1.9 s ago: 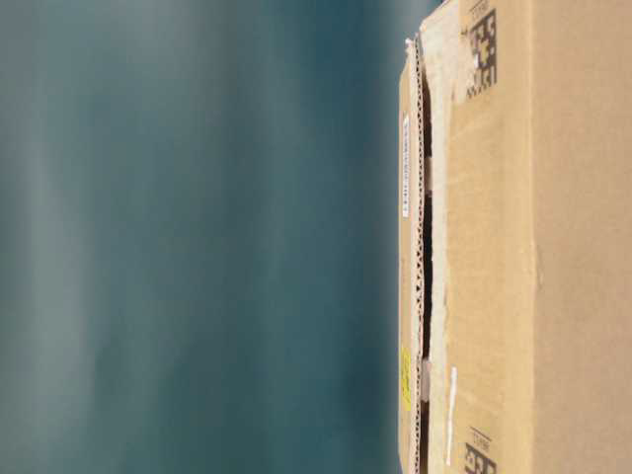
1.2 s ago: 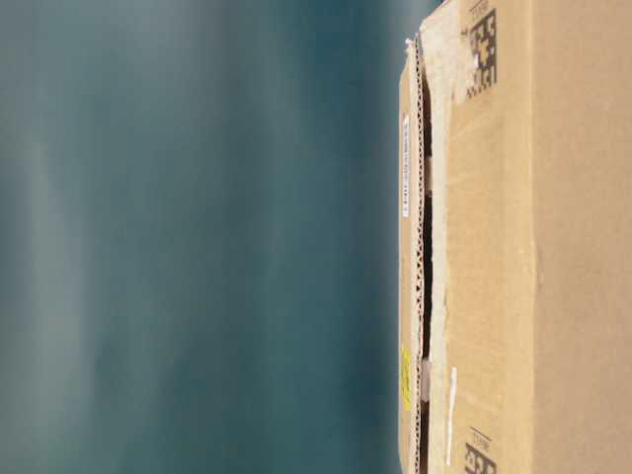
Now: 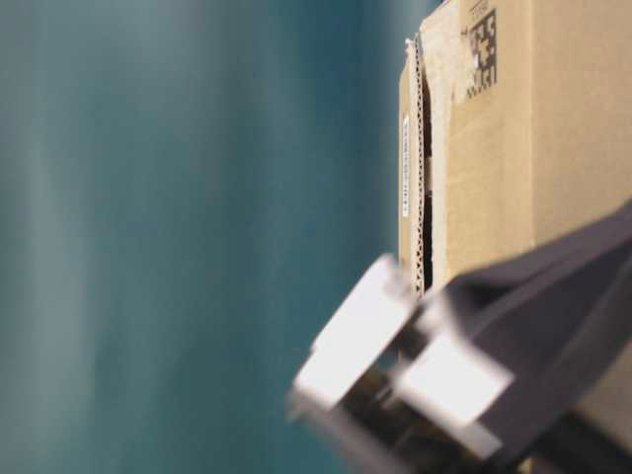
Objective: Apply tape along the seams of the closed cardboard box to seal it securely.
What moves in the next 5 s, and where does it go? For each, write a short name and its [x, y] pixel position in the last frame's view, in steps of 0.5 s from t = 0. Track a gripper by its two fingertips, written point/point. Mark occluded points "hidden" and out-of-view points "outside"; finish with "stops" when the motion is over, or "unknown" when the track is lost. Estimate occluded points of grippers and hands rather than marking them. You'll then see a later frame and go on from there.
strip of tan tape: hidden hidden hidden [587, 105] [506, 143] [404, 191] [400, 224] [414, 244] [415, 245] [417, 247] [422, 251]
left gripper: [630, 158]/[630, 176] [630, 89]/[630, 217] [630, 188]/[630, 207] [535, 134]/[541, 161] [435, 169]/[443, 189] [334, 228]/[345, 238] [365, 277]/[374, 286] [408, 307]/[416, 317] [409, 309]/[417, 319] [407, 307]/[419, 320] [400, 302]/[422, 322]
right gripper: outside outside outside outside outside outside outside outside outside [268, 190]/[254, 190] [331, 218]/[316, 217]

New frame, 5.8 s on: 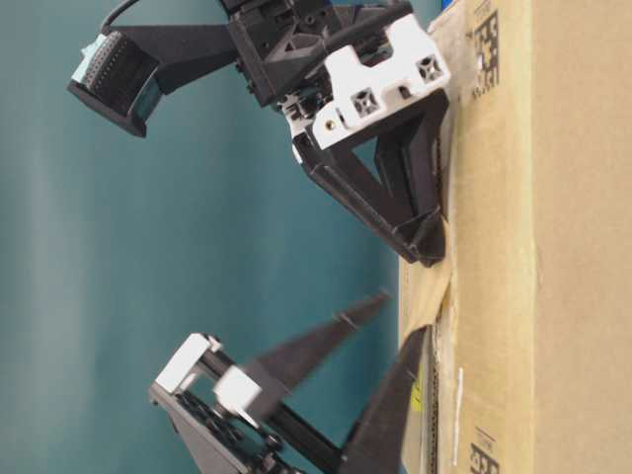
strip of tan tape: [431, 257] [433, 260] [440, 265] [431, 265] [426, 266] [426, 267] [430, 266] [435, 265] [429, 266] [424, 268] [431, 266]
left gripper: [388, 293]/[428, 326] [366, 277]/[436, 331] [383, 293]/[440, 351] [356, 291]/[420, 346] [304, 300]/[346, 329] [315, 276]/[332, 285] [379, 263]/[389, 269] [424, 277]/[432, 282] [387, 282]/[397, 288] [350, 286]/[361, 293] [422, 254]/[438, 261]
right gripper: [434, 264]/[419, 261] [436, 265]/[420, 261] [441, 263]/[424, 259] [424, 227]/[410, 226] [336, 213]/[325, 215] [320, 244]/[311, 244] [381, 275]/[370, 273] [418, 281]/[407, 279] [381, 243]/[370, 243] [343, 205]/[333, 207] [392, 279]/[381, 279]

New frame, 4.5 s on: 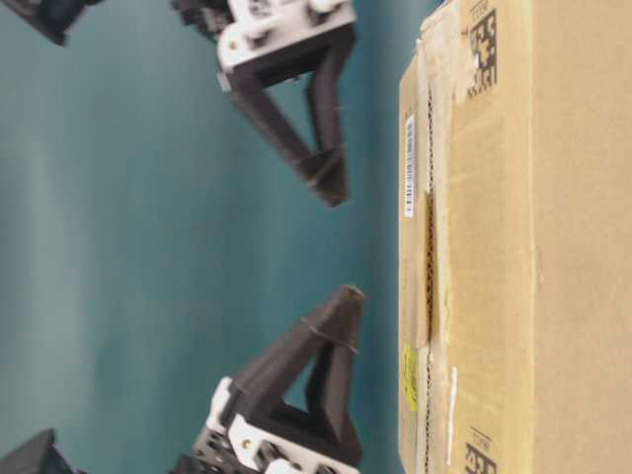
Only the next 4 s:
strip of tan tape: [424, 268] [432, 266] [448, 265] [453, 264] [446, 264] [443, 264] stops
left gripper: [349, 286]/[359, 293] [427, 253]/[442, 260] [449, 266]/[463, 274] [454, 302]/[468, 308] [440, 331]/[454, 338] outside outside outside outside
right gripper: [342, 203]/[332, 205] [396, 282]/[385, 282] [447, 293]/[434, 293] [461, 254]/[450, 255] [451, 185]/[440, 187] outside outside outside outside

